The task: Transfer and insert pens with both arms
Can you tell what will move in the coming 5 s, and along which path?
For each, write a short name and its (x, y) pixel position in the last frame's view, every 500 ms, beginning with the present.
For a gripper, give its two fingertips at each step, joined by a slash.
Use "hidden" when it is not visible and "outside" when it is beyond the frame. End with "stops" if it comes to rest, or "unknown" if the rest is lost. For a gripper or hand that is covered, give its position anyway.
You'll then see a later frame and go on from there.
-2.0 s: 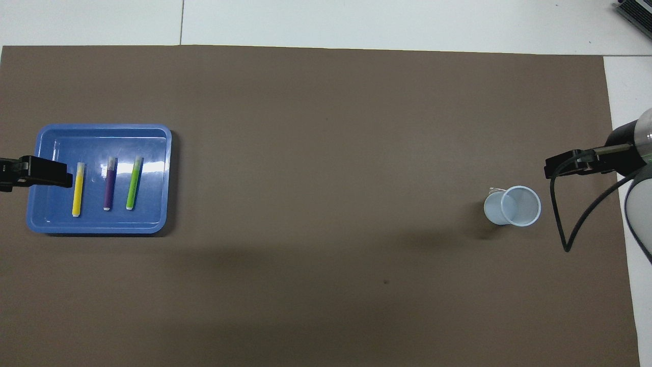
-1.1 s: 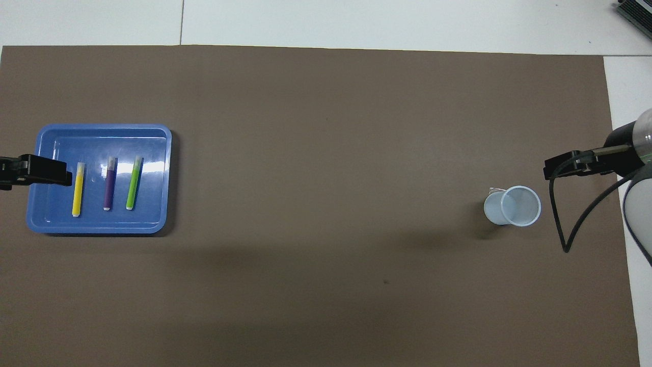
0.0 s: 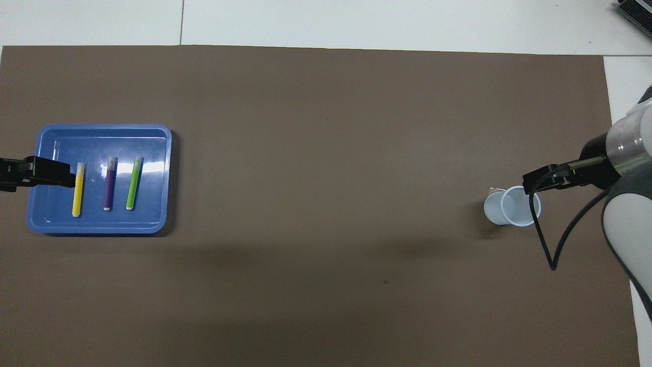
green pen: (133, 183) (133, 183) (133, 183) (133, 183) (133, 183) (133, 183) (133, 183) (132, 183) (131, 183) (132, 181) (150, 179)
robot's left gripper: (69, 180)/(13, 185) (91, 181)/(40, 185) (107, 187)/(61, 191) (121, 184)/(80, 186) (137, 178)/(100, 180) (148, 176)/(112, 177) (150, 175)/(118, 176) (145, 173)/(133, 173) (143, 172)/(136, 172) (132, 168)/(125, 168) (148, 165)/(141, 168)
robot's right gripper: (579, 180)/(528, 188) (546, 181)/(499, 189) (507, 187)/(463, 190) (477, 201)/(436, 200) (473, 213)/(432, 212) (473, 215)/(431, 215) (460, 227)/(420, 218) (454, 227)/(414, 219) (446, 226)/(405, 219) stops

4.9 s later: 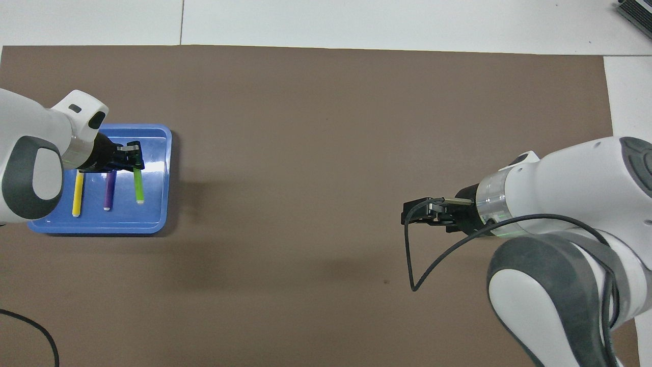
green pen: (138, 178) (182, 180) (213, 180) (231, 196) (244, 209) (246, 214) stops
robot's left gripper: (140, 164)/(134, 166) (179, 167)/(173, 173) (211, 171)/(208, 179) (224, 187)/(222, 196) (242, 204)/(240, 213) (241, 206)/(239, 215) stops
robot's right gripper: (445, 227)/(404, 219) (431, 221)/(393, 210) (376, 212)/(343, 187) (312, 206)/(286, 183) (283, 212)/(255, 189) (275, 217)/(249, 197) (273, 218)/(248, 199) (269, 220)/(246, 203) (266, 219)/(247, 205) (264, 218)/(248, 207) (260, 222)/(244, 211)

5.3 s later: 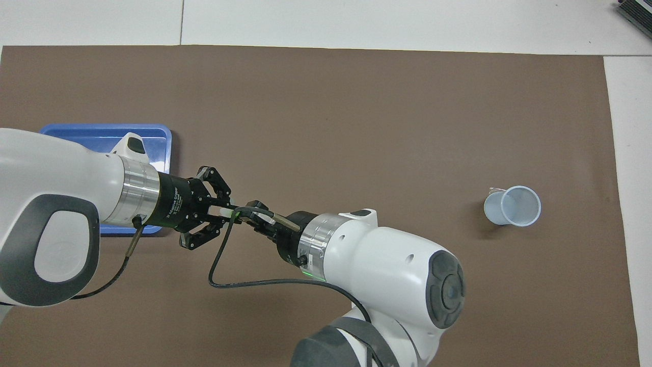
green pen: (243, 217) (243, 217) (253, 215) (303, 212) (384, 229) hidden (525, 188) (523, 206) (522, 214) (511, 210) (511, 203)
robot's left gripper: (240, 209)/(237, 218) (239, 210)/(237, 219) (239, 210)/(237, 219) (240, 195)/(229, 235) (208, 188)/(188, 232) (144, 186)/(108, 216) (88, 204)/(41, 211) (63, 195)/(15, 196) (76, 185)/(33, 185) (96, 182)/(56, 182) (121, 178)/(86, 177)
robot's right gripper: (257, 225)/(242, 214) (256, 222)/(245, 214) (254, 221)/(247, 216) (306, 210)/(298, 207) (403, 230)/(395, 232) (494, 203)/(487, 210) (529, 179)/(524, 186) (531, 199)/(526, 205) (526, 208)/(521, 214) (535, 201)/(517, 221) (541, 207)/(523, 225)

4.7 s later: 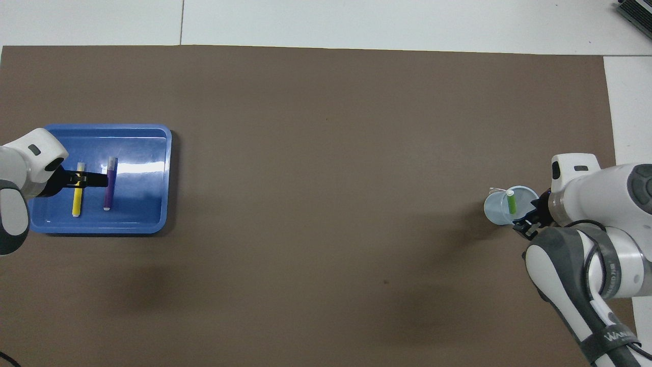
purple pen: (110, 183) (110, 183) (110, 183) (113, 183) (113, 184) (112, 184) (135, 182) (157, 181) (177, 191) (195, 204) (200, 210)
robot's left gripper: (104, 180)/(65, 180) (125, 177)/(92, 176) (124, 178)/(97, 177) (117, 176)/(106, 175) (116, 175)/(109, 175) (112, 177)/(106, 178) (134, 169)/(128, 174) (161, 177)/(158, 184) (183, 183)/(181, 192) (199, 199)/(197, 208) (204, 205)/(202, 214)
robot's right gripper: (534, 205)/(517, 223) (532, 208)/(513, 225) (464, 216)/(441, 224) (420, 213)/(395, 211) (378, 215)/(351, 204) (354, 215)/(329, 202) (345, 216)/(321, 201) (323, 214)/(300, 196) (284, 202)/(263, 174) (254, 194)/(229, 157) (223, 226)/(192, 194)

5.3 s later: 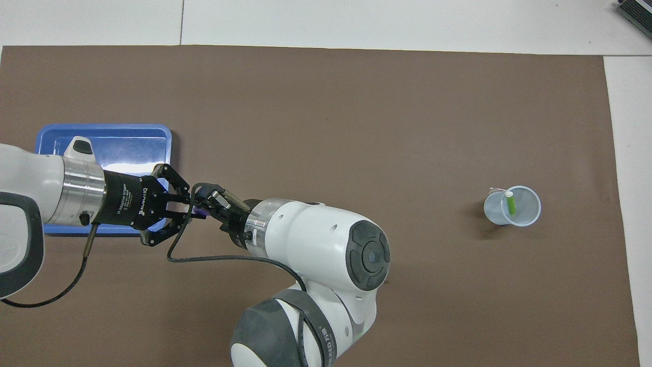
purple pen: (201, 212) (199, 211) (198, 210) (198, 210) (199, 211) (204, 213) (236, 216) (328, 230) (455, 212) hidden hidden
robot's left gripper: (203, 205)/(202, 214) (203, 205)/(201, 214) (202, 205)/(201, 214) (202, 205)/(201, 214) (203, 206)/(201, 215) (205, 208)/(203, 217) (201, 190)/(192, 231) (184, 197)/(158, 235) (157, 211)/(116, 225) (102, 209)/(58, 204) (83, 207)/(41, 199)
robot's right gripper: (222, 224)/(198, 201) (219, 226)/(200, 209) (225, 220)/(207, 203) (223, 222)/(205, 205) (220, 219)/(206, 207) (216, 215)/(209, 209) (236, 216)/(229, 211) (326, 231)/(317, 230) (475, 202)/(468, 206) (515, 191)/(510, 197) (527, 193)/(522, 199)

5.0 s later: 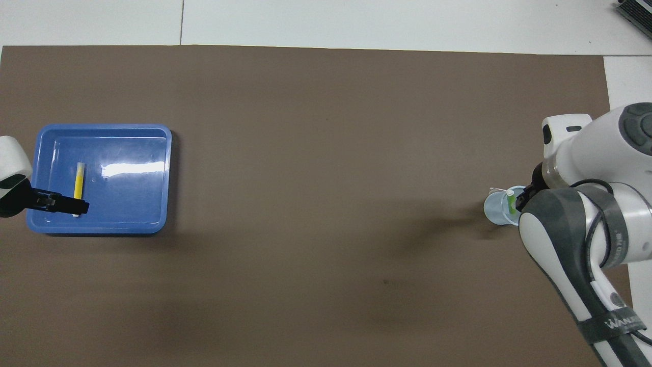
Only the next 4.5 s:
yellow pen: (78, 190) (78, 190) (78, 190) (78, 190) (78, 190) (76, 189) (74, 189) (77, 189) (76, 190) (95, 194)
robot's left gripper: (83, 207)/(41, 199) (83, 198)/(44, 191) (98, 190)/(62, 182) (90, 188)/(55, 179) (93, 187)/(60, 179) (88, 184)/(67, 178) (81, 181)/(72, 179) (84, 180)/(75, 179) (84, 181)/(74, 181) (98, 184)/(90, 189)
robot's right gripper: (527, 192)/(522, 198) (525, 205)/(520, 211) (522, 204)/(518, 210) (520, 203)/(515, 208) (521, 202)/(514, 209) (524, 198)/(508, 215) (528, 197)/(510, 215) (477, 202)/(457, 215) (413, 211)/(386, 214) (368, 214)/(334, 204)

